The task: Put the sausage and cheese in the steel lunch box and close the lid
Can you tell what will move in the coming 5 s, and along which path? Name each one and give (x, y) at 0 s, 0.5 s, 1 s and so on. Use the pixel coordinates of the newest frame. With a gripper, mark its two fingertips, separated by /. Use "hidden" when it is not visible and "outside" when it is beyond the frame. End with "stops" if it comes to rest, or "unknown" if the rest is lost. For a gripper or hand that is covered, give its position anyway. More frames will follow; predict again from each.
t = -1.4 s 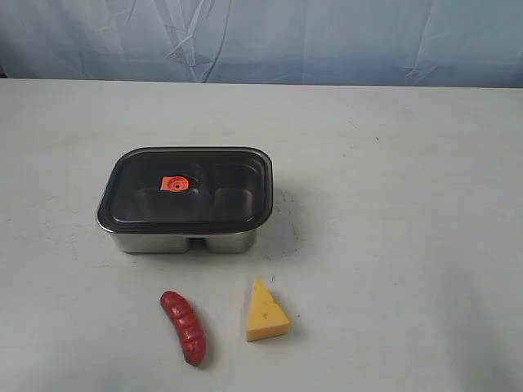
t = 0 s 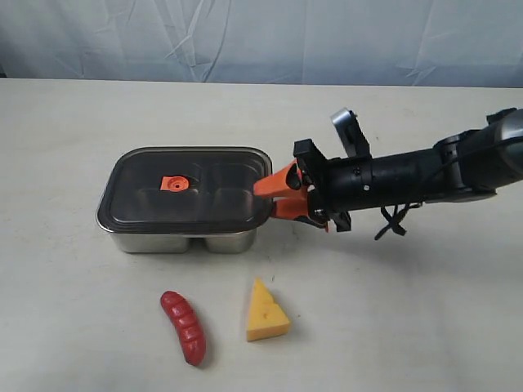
dark lid with orange seal and valve: (186, 189) (183, 184) (180, 180) (240, 158) (343, 125) (369, 299) stops
yellow cheese wedge: (266, 314) (266, 314) (266, 314) (266, 314) (266, 314) (261, 315) (261, 315) (261, 315) (263, 316) (252, 245) (241, 175)
robot's right gripper: (258, 189)/(274, 210) (259, 184)/(273, 198) (261, 188)/(263, 191) (250, 148)/(252, 150) (329, 45)/(330, 45) (384, 216)/(385, 216) (316, 269)/(317, 269) (226, 287)/(272, 273) (239, 309)/(274, 298) (236, 289)/(264, 280) (220, 164)/(245, 159)

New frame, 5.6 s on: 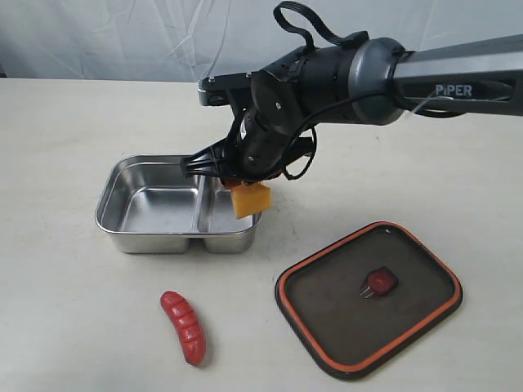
yellow cheese wedge: (249, 195) (235, 187) (227, 210) (226, 215) hidden (226, 215) stops
red sausage: (186, 327) (186, 327) (186, 327) (186, 327) (197, 321) (168, 225) (160, 192) (175, 201) (181, 203) stops
robot's right gripper: (226, 181)/(248, 176) (212, 170)/(235, 166) (206, 196)/(242, 187) (165, 271)/(209, 247) (176, 337)/(213, 307) (140, 252)/(166, 232) (138, 198)/(161, 186) (145, 217)/(180, 193) (267, 259)/(292, 238) (336, 362)/(360, 340) (312, 351)/(346, 322)

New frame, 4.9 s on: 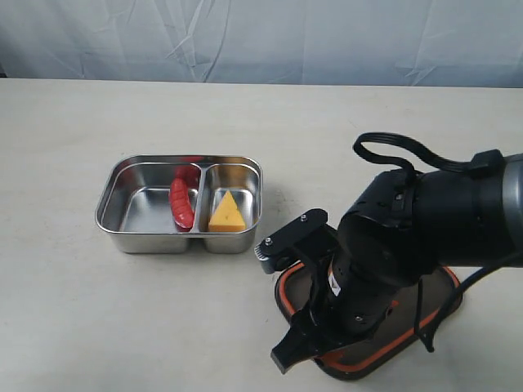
dark lid with orange seal and valve: (369, 299) (368, 300) (372, 307) (386, 306) (374, 227) (382, 156) (422, 96) (411, 80) (343, 69) (253, 75) (223, 80)
robot's left gripper: outside outside outside outside outside outside outside outside (90, 145)/(94, 152) (131, 173)/(143, 217) (150, 180)/(164, 224)
robot's right gripper: (312, 351)/(346, 322) (307, 368)/(340, 334) (318, 379)/(340, 358) (313, 361)/(324, 352) (291, 282)/(305, 274) (316, 236)/(329, 227) (358, 124)/(367, 126) (361, 98)/(367, 104) (312, 8)/(315, 22) (174, 52)/(181, 64) (177, 38)/(182, 51)

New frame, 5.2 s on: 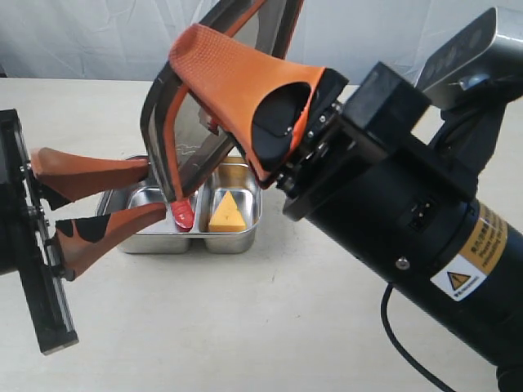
dark lid with orange seal and valve: (222, 81) (200, 72) (178, 64) (161, 61) (150, 65) (140, 69) (141, 87) (159, 126) (170, 153) (170, 159) hidden
robot's left gripper: (146, 174)/(161, 217) (142, 162)/(160, 204) (133, 142)/(146, 167) (118, 132)/(130, 150) (106, 128)/(119, 143) (73, 102)/(87, 117) (53, 124)/(65, 141) (36, 137)/(47, 154) (70, 158)/(78, 176) (85, 158)/(91, 175) (93, 159)/(100, 176)
robot's right gripper: (176, 41)/(181, 54) (123, 24)/(131, 39) (102, 15)/(109, 33) (90, 76)/(98, 87) (143, 176)/(143, 176) (306, 117)/(306, 117) (311, 120)/(311, 120) (318, 145)/(318, 144) (233, 180)/(252, 126) (226, 139)/(238, 97) (212, 170)/(214, 130)

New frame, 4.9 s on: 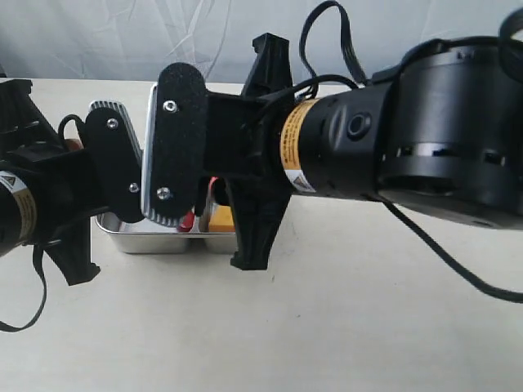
dark lid with orange seal and valve: hidden (170, 158) hidden hidden (241, 150) (255, 152) (154, 153) (160, 196) (168, 231) (169, 244) (173, 236)
robot's left gripper: (90, 156)/(96, 173) (100, 163)/(106, 180) (101, 170)/(108, 187) (50, 185)/(82, 220) (55, 192)/(89, 226) (26, 192)/(63, 225) (26, 147)/(45, 196) (46, 169)/(65, 218) (64, 214)/(76, 265) (75, 215)/(81, 266) (91, 218)/(92, 235)
robot's right gripper: (206, 175)/(210, 134) (191, 163)/(194, 129) (196, 159)/(196, 135) (162, 139)/(164, 122) (240, 157)/(239, 143) (256, 164)/(255, 150) (195, 172)/(199, 154) (209, 204)/(211, 185) (204, 254)/(204, 232) (176, 256)/(175, 232) (192, 243)/(193, 219)

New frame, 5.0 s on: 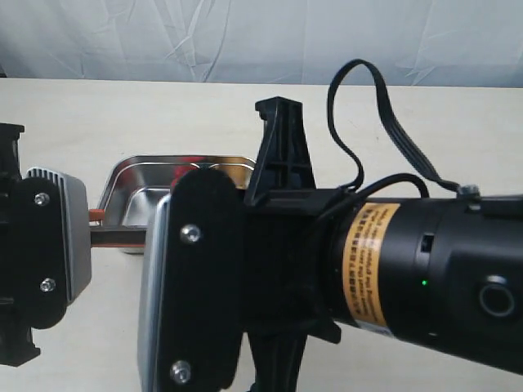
dark lid with orange seal and valve: (173, 236) (181, 216) (178, 207) (158, 177) (147, 160) (133, 138) (136, 133) (151, 141) (166, 149) (181, 155) (186, 159)
robot's left gripper: (91, 218)/(92, 235) (108, 187)/(110, 204) (104, 180)/(107, 196) (64, 176)/(68, 191) (54, 152)/(59, 168) (52, 119)/(56, 134) (52, 102)/(57, 117) (93, 125)/(97, 138) (106, 146)/(110, 159) (122, 149)/(125, 162) (123, 149)/(126, 162)
robot's right gripper: (192, 243)/(193, 219) (218, 224)/(223, 201) (221, 217)/(229, 184) (280, 213)/(316, 154) (344, 140)/(380, 127) (358, 138)/(372, 140) (307, 128)/(313, 138) (295, 136)/(298, 148) (294, 134)/(297, 146) (278, 140)/(282, 152) (278, 149)/(282, 161)

